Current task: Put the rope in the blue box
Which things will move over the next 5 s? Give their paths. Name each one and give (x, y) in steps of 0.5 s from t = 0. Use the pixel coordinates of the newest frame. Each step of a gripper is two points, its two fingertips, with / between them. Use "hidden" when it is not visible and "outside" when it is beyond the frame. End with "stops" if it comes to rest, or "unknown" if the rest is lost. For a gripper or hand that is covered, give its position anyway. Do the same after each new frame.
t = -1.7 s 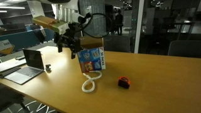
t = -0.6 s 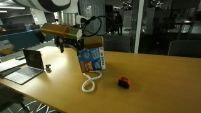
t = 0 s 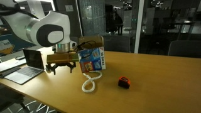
white rope: (91, 81) (91, 81) (91, 81) (91, 81) (91, 81) (91, 81) (91, 81) (90, 81) (93, 79) (98, 74) (103, 55)
gripper: (70, 72)/(56, 74) (81, 79)/(69, 85) (90, 78)/(79, 83) (91, 88)/(79, 91) (94, 91)/(81, 93) (93, 90)/(81, 92) (92, 90)/(81, 92) (88, 91)/(83, 92) (87, 91)/(85, 92) (97, 81)/(95, 81) (106, 51)/(104, 52)

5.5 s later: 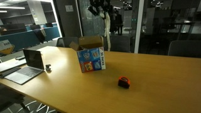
white rope: (106, 26) (107, 15) (102, 12) (95, 15) (91, 19) (88, 31) (88, 42) (88, 46) (88, 49) (87, 51) (87, 51)
gripper: (106, 19)/(104, 19) (105, 4)/(103, 5) outside (92, 4)/(90, 4) (88, 7)/(87, 7) (86, 23)/(84, 23) (85, 34)/(84, 34) (86, 39)/(85, 38) (89, 40)/(82, 39) (91, 39)/(81, 37) (104, 19)/(92, 21)

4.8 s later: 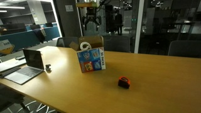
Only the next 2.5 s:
gripper: (97, 31)/(86, 30) (114, 2)/(101, 7) outside (124, 21)/(107, 21) (103, 50)/(86, 43) (109, 71)/(85, 65)

